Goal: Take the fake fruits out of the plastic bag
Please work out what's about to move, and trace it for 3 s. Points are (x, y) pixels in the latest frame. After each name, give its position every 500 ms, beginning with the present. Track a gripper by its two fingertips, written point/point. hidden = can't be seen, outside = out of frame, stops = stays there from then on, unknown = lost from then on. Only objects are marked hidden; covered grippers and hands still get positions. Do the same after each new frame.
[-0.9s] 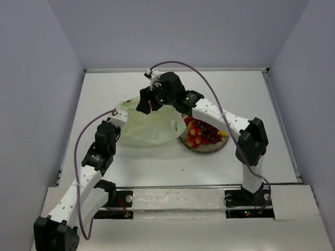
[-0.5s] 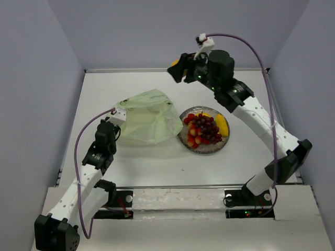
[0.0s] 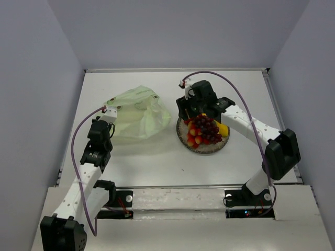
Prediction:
yellow fake lemon: (187, 112) (179, 123) (179, 127) (181, 127) stops
robot's left gripper: (93, 125)/(93, 125) (94, 125)/(94, 125) (94, 125)/(94, 125) (95, 125)/(95, 125) (96, 124)/(98, 124) (98, 119)/(105, 121) (92, 108)/(113, 116)
robot's right gripper: (179, 115)/(189, 109) (172, 130)/(178, 120) (176, 131)/(181, 121) (177, 133)/(184, 121) (171, 124)/(180, 111) (180, 101)/(195, 91) (211, 81)/(229, 82)

